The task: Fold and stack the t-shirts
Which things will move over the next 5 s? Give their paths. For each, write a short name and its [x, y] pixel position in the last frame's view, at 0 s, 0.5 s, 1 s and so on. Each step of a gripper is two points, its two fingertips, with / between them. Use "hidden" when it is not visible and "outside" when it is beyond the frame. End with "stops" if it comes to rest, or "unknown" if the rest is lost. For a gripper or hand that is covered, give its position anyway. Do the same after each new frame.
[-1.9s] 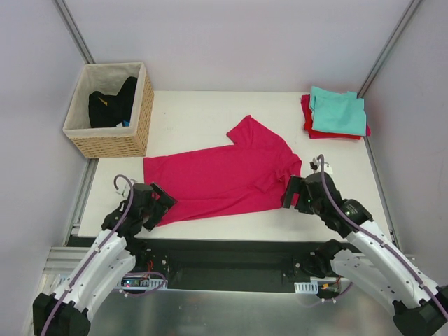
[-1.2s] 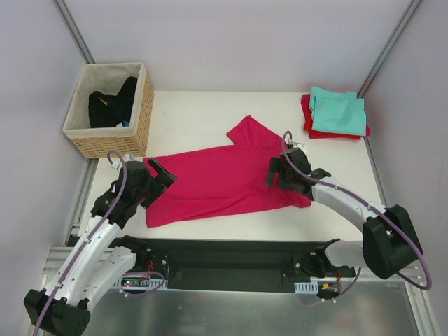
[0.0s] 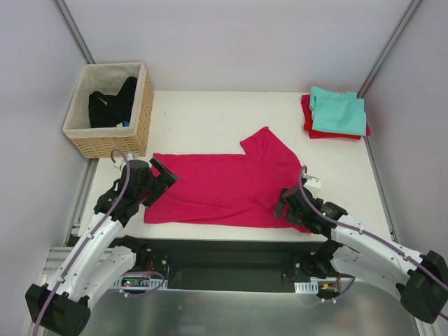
robot's left gripper: [160, 193]/[177, 177] [165, 195]/[183, 180] [169, 193]/[187, 179] [169, 194]/[188, 180] [170, 193]/[188, 180] [170, 193]/[188, 180] [170, 195]/[188, 181] [170, 195]/[189, 181] [170, 195]/[189, 181] [172, 196]/[191, 183] [215, 198]/[234, 193]
robot's right gripper: [277, 211]/[300, 217] [266, 193]/[290, 197] [262, 193]/[267, 194] [258, 203]/[265, 203] [261, 205]/[269, 205] [261, 206]/[269, 206] [265, 205]/[268, 205] [265, 202]/[265, 202] [250, 189]/[256, 189] [248, 182]/[271, 182] [265, 196]/[289, 197]

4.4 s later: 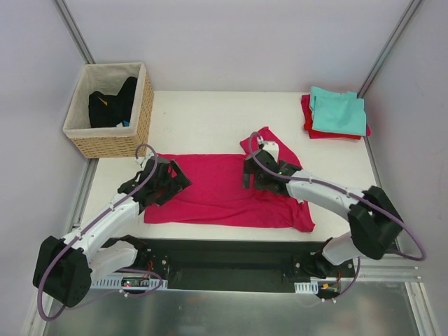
robot's left gripper: [172, 196]/[191, 183] [215, 198]/[234, 193] [254, 207]/[266, 202] [252, 214]/[263, 209] [249, 215]/[260, 210] stops
robot's right gripper: [248, 182]/[271, 182] [265, 196]/[289, 197] [283, 194]/[308, 197] [289, 202]/[289, 202] [281, 204]/[281, 204] [277, 203]/[277, 203] [275, 194]/[275, 194] [276, 183]/[276, 183] [269, 163]/[269, 163] [271, 166]/[271, 166] [272, 178]/[272, 178]

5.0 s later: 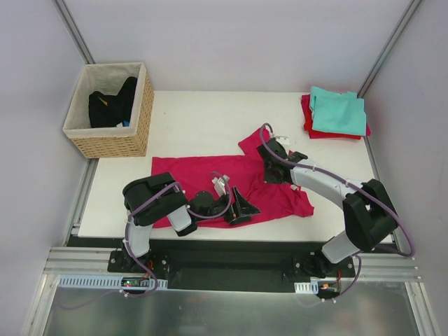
robot's left gripper: [251, 218]/[260, 212] [251, 218]/[260, 212] [251, 218]/[260, 212] [256, 218]/[267, 214] [243, 188]/[260, 190] [185, 211]/[205, 204] [174, 212]/[195, 203] [171, 213]/[192, 203] stops
robot's right gripper: [272, 179]/[272, 179] [266, 185]/[266, 185] [255, 177]/[255, 177] [267, 167]/[280, 168] [290, 191]/[315, 195] [294, 202]/[319, 206] [291, 204]/[315, 207] [284, 208]/[307, 212] [279, 204]/[301, 209] stops

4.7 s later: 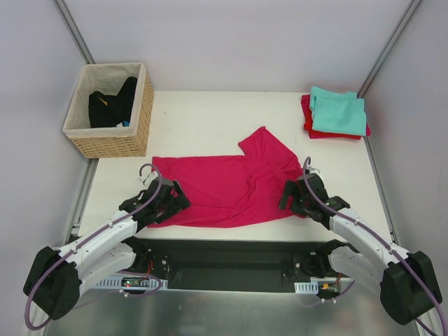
robot's left gripper: [169, 214]/[189, 203] [169, 211]/[189, 199] [167, 211]/[186, 198] [162, 214]/[181, 200] [161, 211]/[181, 199] [167, 187]/[187, 177] [167, 186]/[187, 176] [167, 186]/[187, 177] [167, 190]/[187, 180] stops
robot's right gripper: [279, 204]/[300, 209] [282, 205]/[304, 211] [293, 207]/[316, 215] [300, 207]/[323, 216] [294, 186]/[317, 195] [264, 189]/[286, 193] [265, 203]/[287, 207] [283, 211]/[306, 217] [275, 204]/[298, 209] [268, 209]/[291, 213] [278, 217]/[302, 222]

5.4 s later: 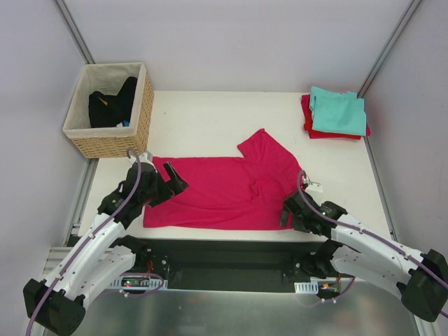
robot's left gripper: [167, 195]/[187, 184] [170, 207]/[189, 196] [169, 208]/[188, 198] [166, 215]/[185, 202] [163, 221]/[182, 208] [152, 182]/[173, 167] [138, 190]/[153, 171] [142, 177]/[151, 159] [137, 175]/[145, 156] [145, 165]/[153, 150] [147, 170]/[152, 161]
robot's right gripper: [285, 221]/[309, 226] [281, 211]/[306, 215] [283, 211]/[308, 215] [285, 212]/[310, 217] [285, 211]/[310, 216] [278, 160]/[303, 167] [267, 141]/[288, 148] [260, 138]/[280, 143] [257, 139]/[277, 144] [252, 141]/[271, 146] [252, 143]/[271, 148]

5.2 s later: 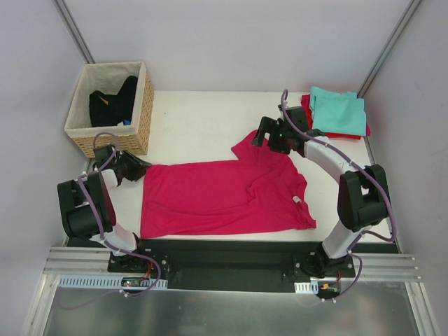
crimson t-shirt: [229, 193] [229, 193] [229, 193] [229, 193] [228, 193] [228, 193] [229, 192] [228, 196] [229, 202] [230, 205] [230, 207]
robot's left gripper: [148, 169]/[150, 164] [149, 168]/[149, 168] [149, 168]/[149, 168] [149, 168]/[149, 168] [149, 168]/[149, 168] [148, 167]/[148, 167] [150, 156]/[150, 155] [150, 165]/[150, 164] [147, 174]/[147, 174] [144, 185]/[144, 184] [149, 193]/[149, 193]
robot's right gripper: [252, 143]/[271, 149] [247, 126]/[265, 131] [256, 129]/[272, 136] [252, 130]/[265, 135] [249, 135]/[253, 137] [253, 138]/[253, 138] [272, 129]/[272, 129] [293, 155]/[293, 155] [300, 174]/[300, 174] [305, 192]/[305, 192] [303, 205]/[303, 205]

